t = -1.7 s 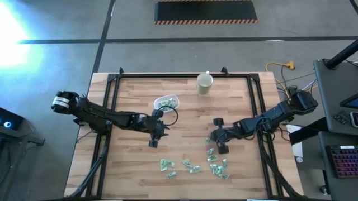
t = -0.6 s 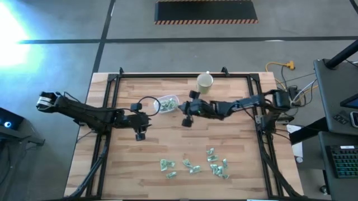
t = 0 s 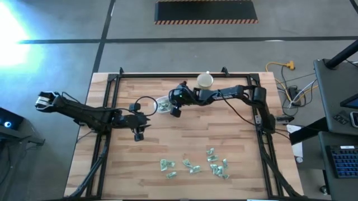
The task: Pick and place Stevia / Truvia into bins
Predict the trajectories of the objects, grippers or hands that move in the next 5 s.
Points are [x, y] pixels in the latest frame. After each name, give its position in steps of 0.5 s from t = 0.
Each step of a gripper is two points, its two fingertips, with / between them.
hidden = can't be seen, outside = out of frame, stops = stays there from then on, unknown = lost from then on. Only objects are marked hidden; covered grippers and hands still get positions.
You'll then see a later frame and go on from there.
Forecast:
robot's left gripper: [150, 120]/[150, 124] [150, 120]/[150, 124] [150, 120]/[151, 124] [153, 123]/[154, 128] [161, 136]/[161, 140] [171, 148]/[170, 152] [174, 158]/[172, 162] [172, 160]/[170, 164] [173, 163]/[171, 167] [172, 162]/[172, 163] [175, 154]/[175, 154]
robot's right gripper: [171, 101]/[171, 101] [173, 102]/[173, 101] [171, 103]/[172, 98] [182, 113]/[182, 108] [200, 131]/[199, 127] [207, 135]/[207, 132] stops

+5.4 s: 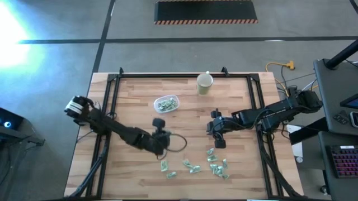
robot's left gripper: [170, 133]/[170, 133] [166, 108]/[166, 108] [165, 103]/[166, 103] [164, 101]/[165, 101] [163, 99]/[165, 104] [164, 107]/[166, 113] [165, 111]/[166, 117] stops
robot's right gripper: [207, 134]/[207, 132] [207, 134]/[206, 132] [207, 134]/[206, 132] [207, 134]/[206, 132] [207, 134]/[206, 132] [210, 141]/[209, 139] [211, 153]/[210, 151] [209, 154]/[209, 152] [208, 154]/[207, 150] [209, 154]/[208, 150] [210, 151]/[209, 147]

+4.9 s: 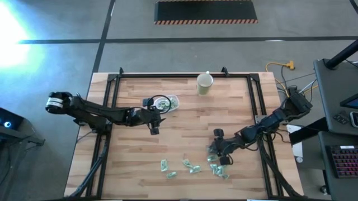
green sweetener packet: [210, 150] [210, 149] [201, 135] [188, 119] [178, 109] hidden [172, 103] stops
robot's left gripper: [164, 111]/[165, 117] [164, 111]/[165, 117] [164, 111]/[165, 117] [156, 108]/[158, 114] [154, 110]/[155, 116] [153, 112]/[154, 118] [153, 111]/[154, 118] [153, 111]/[154, 118] [155, 119]/[156, 125] [159, 127]/[159, 133] [162, 145]/[160, 151]
robot's right gripper: [210, 152]/[209, 148] [210, 148]/[209, 147] [201, 140]/[201, 140] [187, 118]/[187, 118] [174, 108]/[174, 108] [171, 101]/[171, 101] [172, 104]/[173, 101] [170, 104]/[171, 99] [173, 114]/[173, 109] [190, 132]/[189, 128] [203, 142]/[201, 139]

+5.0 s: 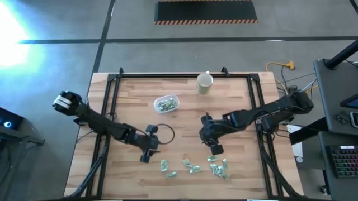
green sweetener packet: [164, 165] [164, 165] [164, 165] [164, 165] [164, 165] [164, 164] [164, 162] [165, 161] [166, 153] [163, 124] [165, 111]
robot's left gripper: [162, 145]/[160, 151] [165, 160]/[162, 166] [167, 165]/[164, 171] [167, 167]/[163, 172] [165, 165]/[162, 171] [165, 163]/[163, 169] [165, 162]/[163, 166] [164, 164]/[164, 164] [167, 155]/[167, 155] [164, 127]/[164, 127] [165, 106]/[165, 106]

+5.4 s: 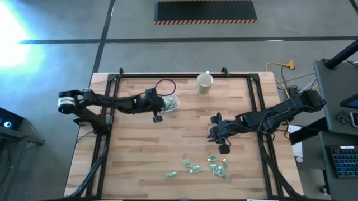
green sweetener packet: [212, 159] [212, 159] [212, 159] [212, 159] [212, 159] [212, 158] [212, 158] [212, 157] [203, 148] [191, 123] [185, 105]
robot's left gripper: [164, 105]/[164, 105] [164, 103]/[164, 105] [164, 101]/[167, 108] [169, 117]/[169, 125] [169, 120]/[169, 129] [169, 120]/[169, 129] [169, 121]/[169, 129] [169, 121]/[168, 129] [169, 121]/[168, 129] [159, 120]/[159, 128] [155, 121]/[155, 130]
robot's right gripper: [208, 141]/[207, 139] [208, 141]/[207, 139] [208, 141]/[208, 139] [212, 145]/[212, 143] [215, 155]/[214, 153] [212, 156]/[212, 153] [214, 157]/[213, 152] [214, 154]/[214, 154] [203, 148]/[203, 148] [192, 119]/[192, 119] [186, 100]/[186, 100]

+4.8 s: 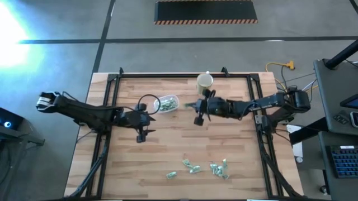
green sweetener packet: [187, 106] [181, 105] [176, 104] stops
robot's left gripper: [155, 121]/[155, 129] [155, 121]/[155, 130] [155, 123]/[155, 132] [155, 124]/[155, 133] [155, 124]/[155, 133] [157, 127]/[157, 135] [162, 143]/[160, 151] [166, 165]/[163, 174] [170, 171]/[165, 180] stops
robot's right gripper: [189, 105]/[189, 105] [180, 99]/[180, 99] [176, 98]/[176, 98] [175, 100]/[175, 100] [173, 104]/[174, 100] [181, 112]/[182, 106] [203, 140]/[201, 134] [208, 146]/[207, 141] stops

